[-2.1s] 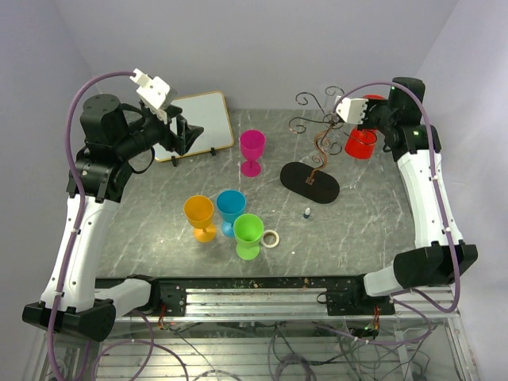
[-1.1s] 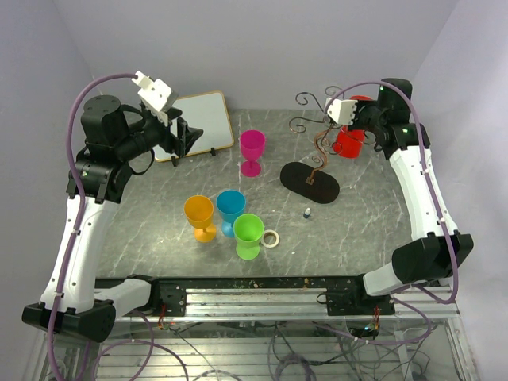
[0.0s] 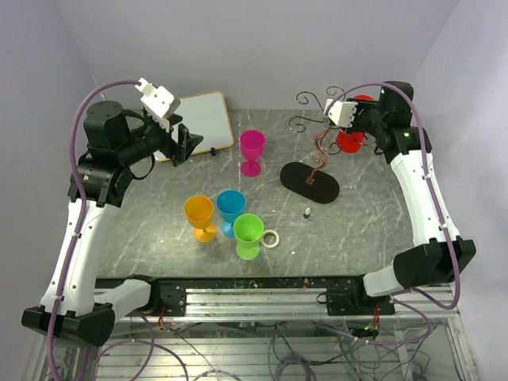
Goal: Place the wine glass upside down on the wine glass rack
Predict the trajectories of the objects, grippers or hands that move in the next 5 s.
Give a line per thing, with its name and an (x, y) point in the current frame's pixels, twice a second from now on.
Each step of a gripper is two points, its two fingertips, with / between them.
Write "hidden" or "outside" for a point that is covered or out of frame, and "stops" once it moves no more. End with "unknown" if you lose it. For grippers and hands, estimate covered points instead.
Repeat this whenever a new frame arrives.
pink wine glass: (252, 151) (252, 151) (252, 151) (252, 151) (252, 151) (252, 151) (251, 151) (249, 153) (243, 146) (235, 136) (236, 120)
robot's left gripper: (182, 118)/(203, 136) (183, 120)/(203, 138) (184, 124)/(203, 142) (180, 121)/(205, 137) (197, 126)/(217, 133) (226, 126)/(241, 131) (242, 136)/(250, 139) (244, 141)/(244, 141) (237, 139)/(237, 139) (216, 117)/(217, 117) (215, 102)/(215, 102)
robot's right gripper: (359, 114)/(362, 104) (353, 116)/(357, 103) (349, 113)/(358, 96) (358, 103)/(386, 82) (367, 125)/(404, 107) (366, 144)/(400, 126) (368, 160)/(400, 145) (365, 162)/(396, 147) (364, 162)/(395, 148) (368, 161)/(400, 149) (369, 141)/(400, 130)

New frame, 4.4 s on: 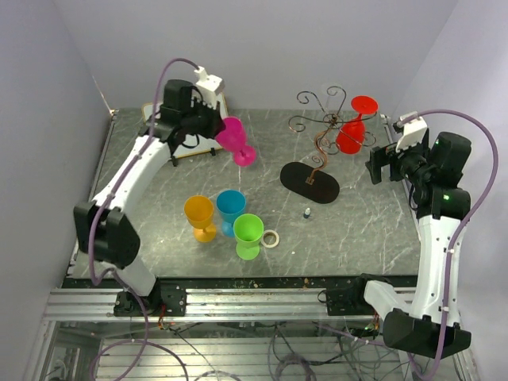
pink wine glass: (235, 140) (236, 124) (236, 109) (236, 106) (235, 104) (234, 103) (234, 104) (234, 105) (235, 109) (237, 112) (258, 102)
robot's left gripper: (225, 126)/(225, 126) (213, 105)/(213, 105) (219, 95)/(219, 95) (221, 89)/(221, 89) (220, 87)/(220, 87) (220, 87)/(221, 87) (221, 89)/(221, 89) (222, 90)/(223, 90) (223, 93)/(223, 93) (225, 95)/(225, 95) (219, 94)/(229, 105)
robot's right gripper: (367, 162)/(399, 150) (372, 149)/(405, 139) (345, 113)/(366, 100) (299, 108)/(310, 100) (272, 113)/(279, 108) (267, 112)/(269, 111) (267, 110)/(269, 110) (267, 111)/(269, 111) (263, 115)/(265, 115) (264, 114)/(264, 114) (284, 105)/(285, 105)

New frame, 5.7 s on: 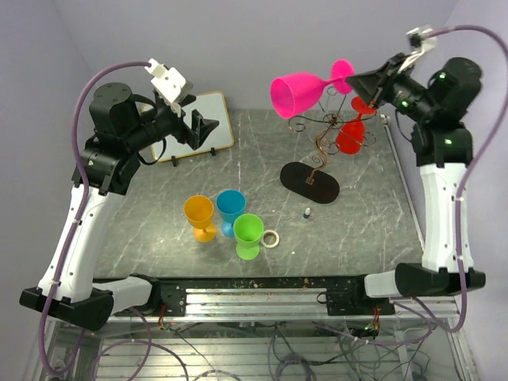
pink wine glass: (307, 90) (393, 93) (412, 147) (397, 152) (377, 147) (365, 149) (357, 152) (352, 157) (352, 163) (355, 168) (356, 169)
robot's left gripper: (196, 98)/(218, 121) (189, 105)/(211, 127) (186, 108)/(208, 128) (183, 108)/(205, 128) (183, 108)/(205, 128) (182, 108)/(204, 128) (182, 109)/(204, 129) stops
robot's right gripper: (347, 77)/(348, 77) (438, 82)/(440, 82) (448, 132)/(449, 132) (420, 130)/(421, 129) (396, 119)/(397, 118) (377, 120)/(377, 118) (370, 121)/(371, 120) (363, 127)/(364, 126) (364, 133)/(364, 131) (370, 137)/(371, 136) (374, 140)/(374, 139)

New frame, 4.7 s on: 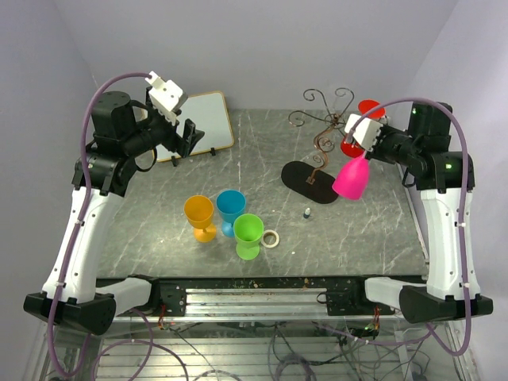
pink wine glass: (356, 170) (356, 168) (358, 162) (356, 156) stops
blue wine glass: (231, 211) (231, 211) (231, 211) (231, 211) (231, 211) (231, 211) (231, 211) (231, 211) (231, 211) (231, 206) (230, 197)
robot's left gripper: (182, 112)/(204, 132) (182, 112)/(204, 133) (182, 113)/(204, 133) (182, 114)/(204, 134) (182, 116)/(203, 136) (185, 122)/(205, 143) (210, 161)/(219, 183) (223, 174)/(229, 192) (230, 186)/(234, 198) (233, 197)/(233, 197) (232, 183)/(232, 183)
robot's right gripper: (373, 140)/(373, 139) (374, 139)/(375, 138) (374, 141)/(376, 136) (377, 147)/(381, 138) (382, 158)/(392, 140) (384, 157)/(401, 133) (383, 147)/(409, 124) (382, 148)/(409, 125) (380, 152)/(405, 129) (379, 154)/(403, 132) (379, 155)/(403, 133)

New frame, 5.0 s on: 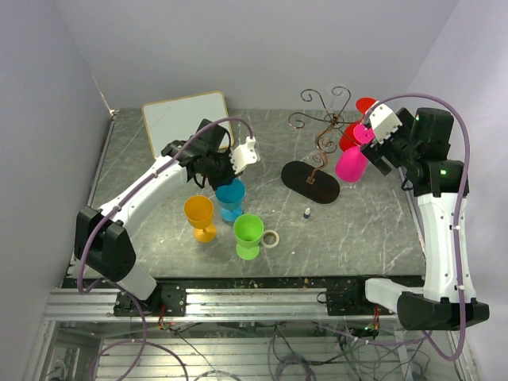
blue wine glass: (230, 198) (228, 176) (222, 138) (228, 110) (239, 110) (243, 113) (242, 114) (243, 115) (250, 111) (260, 105) (274, 97)
robot's left gripper: (232, 183)/(232, 183) (224, 161)/(224, 161) (213, 120)/(213, 120) (214, 94)/(214, 94) (226, 96)/(226, 96) (230, 97)/(230, 97) (230, 97)/(230, 97) (231, 99)/(232, 100) (225, 100)/(233, 115) (197, 104)/(215, 131) (177, 117)/(201, 139)
robot's right gripper: (379, 155)/(403, 133) (384, 150)/(410, 129) (377, 133)/(405, 110) (352, 108)/(374, 91) (309, 103)/(321, 91) (278, 112)/(285, 106) (269, 119)/(273, 116) (269, 116)/(270, 116) (280, 107)/(280, 106) (294, 90)/(295, 89) (310, 77)/(311, 76)

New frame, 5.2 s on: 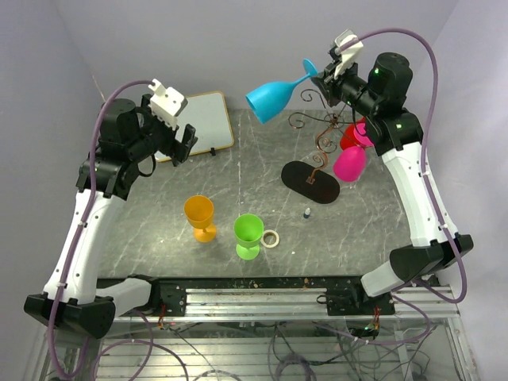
blue wine glass: (278, 95) (271, 101) (269, 110) (274, 120) (288, 124) (299, 118) (295, 116) (290, 113) (288, 113) (289, 115) (292, 118)
robot's left gripper: (172, 119)/(197, 137) (164, 122)/(190, 138) (166, 128)/(189, 145) (170, 131)/(191, 148) stops
robot's right gripper: (313, 77)/(314, 76) (307, 79)/(308, 78) (291, 92)/(292, 91) (297, 97)/(298, 96) (309, 101)/(310, 100) (324, 94)/(325, 93) (318, 85)/(319, 84) (313, 86)/(314, 84) (310, 89)/(311, 88) (310, 94)/(311, 92) (311, 99)/(312, 96)

